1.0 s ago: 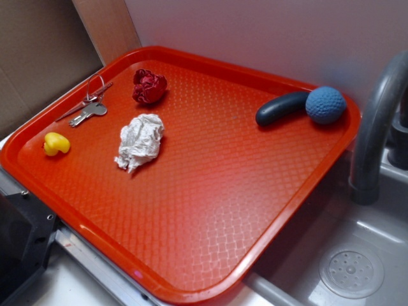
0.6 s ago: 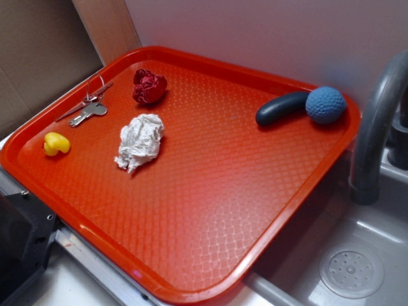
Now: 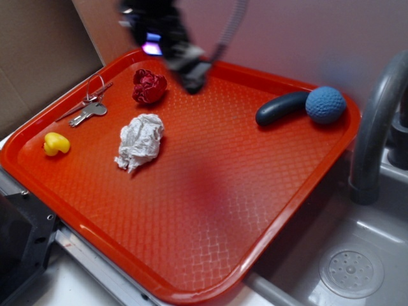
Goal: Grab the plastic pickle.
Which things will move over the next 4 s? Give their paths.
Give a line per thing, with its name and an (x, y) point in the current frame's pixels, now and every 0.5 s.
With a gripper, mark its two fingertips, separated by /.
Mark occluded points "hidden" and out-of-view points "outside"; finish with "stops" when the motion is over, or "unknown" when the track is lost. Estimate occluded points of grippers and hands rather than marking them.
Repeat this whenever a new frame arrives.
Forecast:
dark green plastic pickle: (282, 106) (282, 106) (282, 106) (282, 106) (282, 106) (282, 106) (285, 108) (238, 85) (153, 10)
robot's right gripper: (161, 54)/(189, 82) (185, 44)/(217, 62) (185, 40)/(216, 58) (257, 61)/(288, 90) (244, 92)/(271, 122) (257, 101)/(281, 129) (269, 109)/(288, 135) (238, 101)/(254, 121) (134, 10)/(154, 25)

